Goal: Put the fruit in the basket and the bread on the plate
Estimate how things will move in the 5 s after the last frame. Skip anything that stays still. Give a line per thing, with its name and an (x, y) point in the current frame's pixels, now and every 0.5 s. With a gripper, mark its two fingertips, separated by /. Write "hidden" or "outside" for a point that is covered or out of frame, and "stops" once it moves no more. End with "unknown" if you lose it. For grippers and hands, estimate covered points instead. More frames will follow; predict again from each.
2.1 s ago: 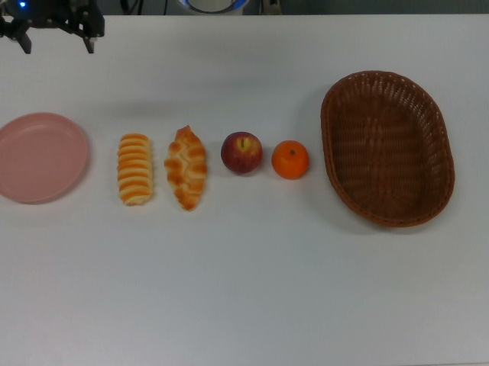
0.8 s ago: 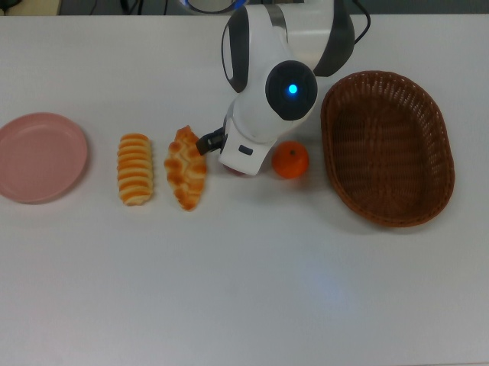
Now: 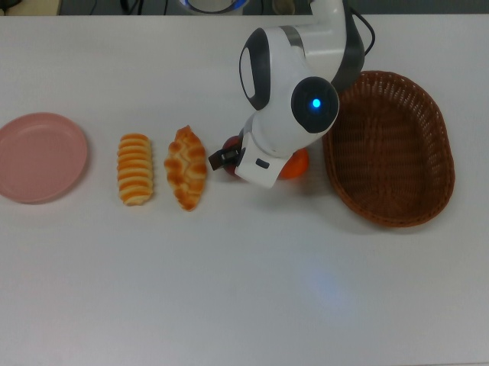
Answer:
red apple: (242, 156) (281, 144) (372, 124) (379, 139) (398, 147) (389, 146) (376, 148) (393, 147) (390, 146) (379, 146) (376, 146)
pointed braided bread: (186, 168) (186, 168) (186, 168) (186, 168) (186, 168) (186, 168) (186, 168) (186, 167) (171, 162) (112, 146) (49, 133)
gripper: (223, 164)/(258, 151) (259, 151)/(298, 136) (350, 130)/(381, 115) (338, 138)/(369, 123) (339, 127)/(375, 113) (210, 133)/(256, 132) (176, 152)/(217, 151) (178, 154)/(202, 153) (181, 153)/(188, 153) (98, 126)/(106, 128) (53, 119)/(60, 122)

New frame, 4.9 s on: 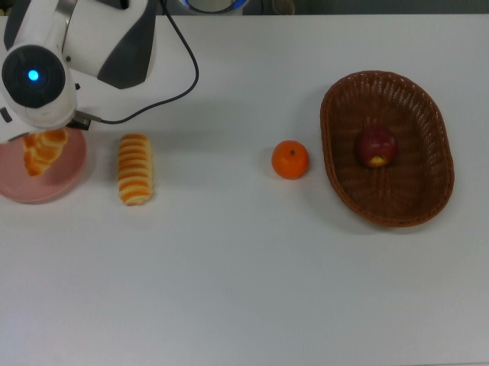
pointed braided bread: (47, 132) (57, 141) stops
orange: (290, 160) (290, 160) (290, 160) (290, 160) (290, 160) (290, 160) (288, 161) (284, 163) (307, 153) (380, 157) (394, 183)
gripper: (53, 118)/(60, 121) (47, 122)/(71, 129) (77, 127)/(126, 138) (213, 143)/(258, 139) (264, 156)/(305, 146) (277, 157)/(317, 146) (275, 165)/(309, 156) (273, 167)/(304, 159) (282, 159)/(317, 151) (370, 156)/(406, 146) (349, 183)/(394, 174)

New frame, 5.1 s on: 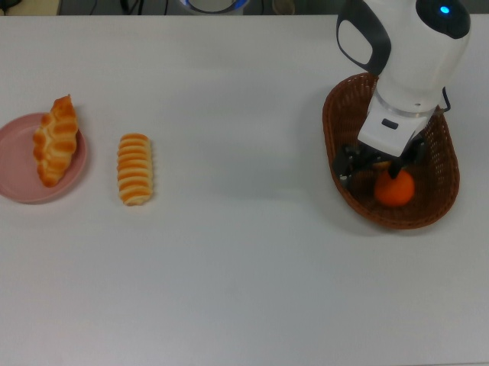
orange: (394, 188) (411, 179) (414, 178) stops
ridged bread roll: (135, 169) (135, 169) (135, 169) (134, 169) (112, 162) (50, 138) (25, 147) (10, 156) (8, 153) stops
gripper: (348, 183)/(392, 175) (242, 165)/(291, 167) (127, 159)/(174, 166) (122, 168)/(161, 171) (113, 163)/(129, 166) (38, 130)/(49, 134) (14, 150)/(23, 153) outside/(26, 152) (20, 96)/(74, 111) (56, 91)/(114, 102) (60, 85)/(117, 96)

